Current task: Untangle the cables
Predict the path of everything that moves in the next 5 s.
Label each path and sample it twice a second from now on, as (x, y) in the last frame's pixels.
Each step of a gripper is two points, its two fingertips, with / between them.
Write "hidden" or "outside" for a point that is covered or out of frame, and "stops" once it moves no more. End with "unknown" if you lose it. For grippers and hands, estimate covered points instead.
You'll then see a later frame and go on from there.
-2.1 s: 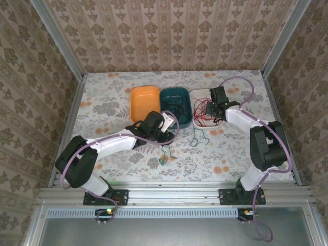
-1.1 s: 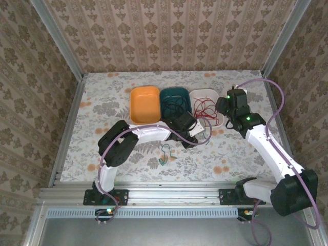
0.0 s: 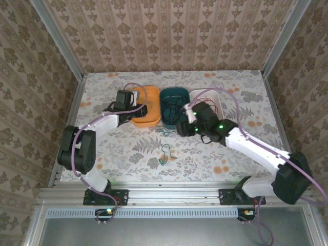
green cable: (166, 155) (166, 155) (166, 155) (168, 139) (168, 122) (150, 108) (140, 96) hidden (143, 106) stops
robot's left gripper: (140, 110)/(146, 109) (149, 128)/(161, 133) (146, 138)/(158, 144) (159, 132)/(169, 138) (160, 132)/(163, 133) (147, 122)/(147, 122) (134, 104)/(134, 104) (138, 105)/(151, 103) (156, 128)/(168, 131) (158, 133)/(170, 137) (163, 131)/(169, 133)
robot's right gripper: (178, 128)/(186, 124) (168, 159)/(175, 153) (172, 158)/(174, 157) (171, 143)/(172, 143) (172, 127)/(172, 127) (181, 121)/(184, 120) (180, 120)/(189, 119) (179, 127)/(188, 125) (176, 137)/(184, 136) (176, 134)/(184, 133) (179, 134)/(187, 133)

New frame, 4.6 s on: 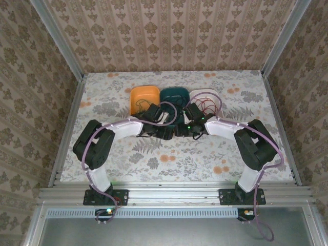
green cable: hidden hidden (169, 135) (165, 133) (162, 133) (164, 133) (166, 134) (155, 123) (141, 109) stops
teal bin: (175, 108) (179, 105) (182, 102) stops
white bin: (207, 108) (213, 106) (219, 104) stops
robot's left gripper: (159, 132)/(170, 136) (165, 132)/(168, 133) (168, 136)/(168, 136) (165, 132)/(165, 132) (166, 130)/(166, 130) (166, 128)/(166, 128) (164, 128)/(164, 128) (148, 115)/(148, 115) (134, 98)/(140, 96) (112, 100)/(129, 96) (75, 137)/(92, 126)
robot's right gripper: (176, 133)/(184, 133) (179, 134)/(187, 134) (175, 139)/(181, 138) (170, 132)/(175, 131) (168, 127)/(173, 126) (168, 122)/(171, 122) (169, 123)/(170, 123) (174, 119)/(180, 118) (182, 120)/(189, 120) (215, 116)/(224, 119) (235, 126)/(254, 132)

